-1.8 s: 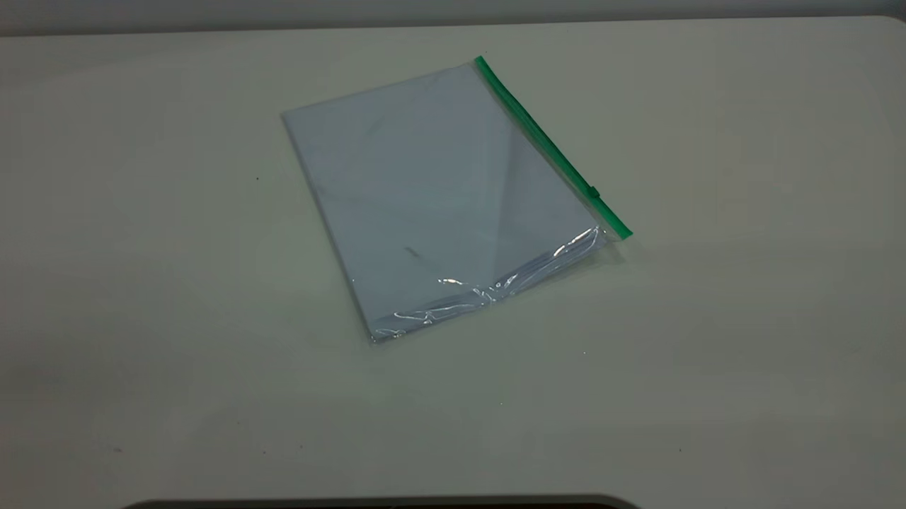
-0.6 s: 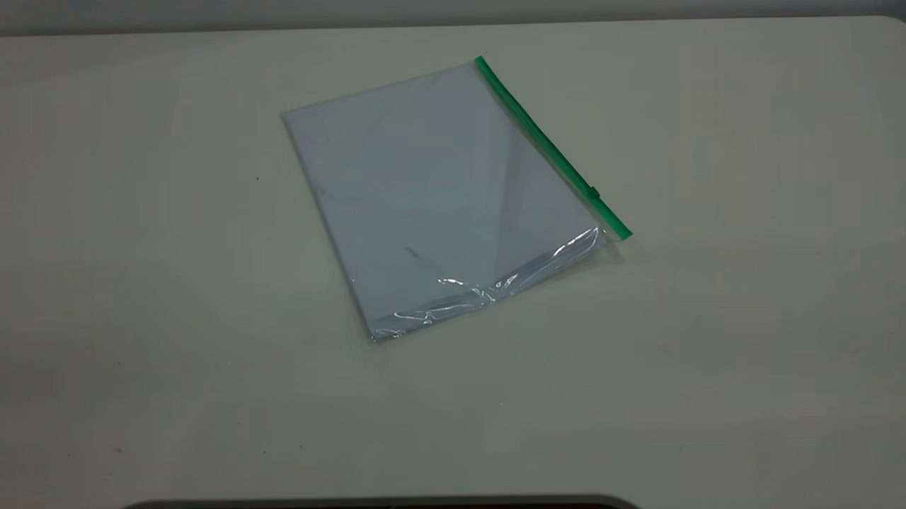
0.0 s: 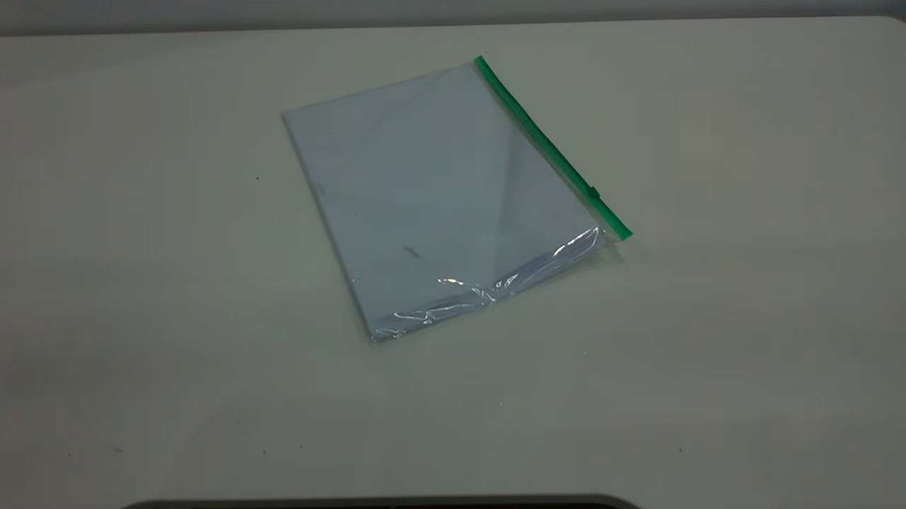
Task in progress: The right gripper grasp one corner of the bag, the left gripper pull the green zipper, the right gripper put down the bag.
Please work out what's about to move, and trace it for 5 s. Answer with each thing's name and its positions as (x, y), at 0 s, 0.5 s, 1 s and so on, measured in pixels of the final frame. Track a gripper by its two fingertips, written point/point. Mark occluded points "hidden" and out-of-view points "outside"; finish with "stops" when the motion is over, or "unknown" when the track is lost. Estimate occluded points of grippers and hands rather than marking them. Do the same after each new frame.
clear plastic bag with green zipper: (439, 195) (439, 195) (439, 195) (439, 195) (439, 195) (439, 195) (439, 195) (439, 195) (434, 192) (447, 158) (476, 112)
robot's right gripper: outside outside outside (793, 78)/(855, 88) (657, 186)/(702, 201) (618, 219)/(657, 234) (594, 231)/(628, 247) (559, 233)/(592, 245) (567, 234)/(574, 237) (580, 179)/(582, 179) (603, 33)/(605, 33)

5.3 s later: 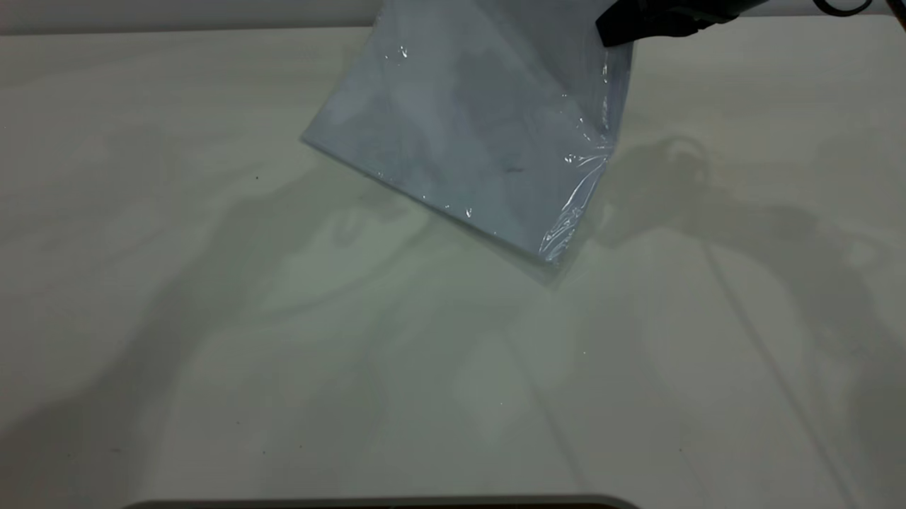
clear plastic bag with green zipper: (487, 95) (491, 96) (483, 107) (468, 118) (462, 120) (456, 121) (456, 122) (456, 122) (458, 124) (461, 126) (476, 131)
robot's left gripper: outside outside outside outside/(531, 16) outside/(555, 8) outside outside outside/(546, 11) outside/(570, 23) (575, 1)/(574, 6) outside/(525, 3)
robot's right gripper: (606, 30)/(609, 29) (612, 28)/(614, 27) (610, 44)/(611, 42) (571, 54)/(572, 52) stops

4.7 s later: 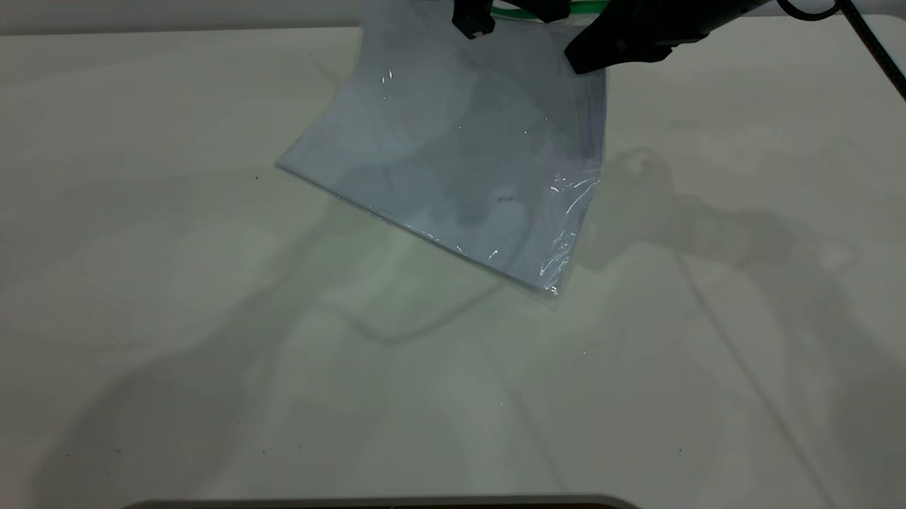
clear plastic bag with green zipper: (462, 127) (484, 132) (506, 138) (522, 141) (524, 152) (544, 209) stops
robot's left gripper: (567, 1)/(566, 7) outside/(504, 4) (446, 3)/(446, 8) (367, 26)/(367, 30) (329, 34)/(330, 39) (305, 29)/(310, 56) outside outside outside outside outside
robot's right gripper: (575, 55)/(577, 54) (583, 44)/(585, 42) (671, 22)/(673, 22) (673, 24)/(675, 23) (673, 24)/(675, 23) (675, 21)/(709, 19) outside outside outside outside outside

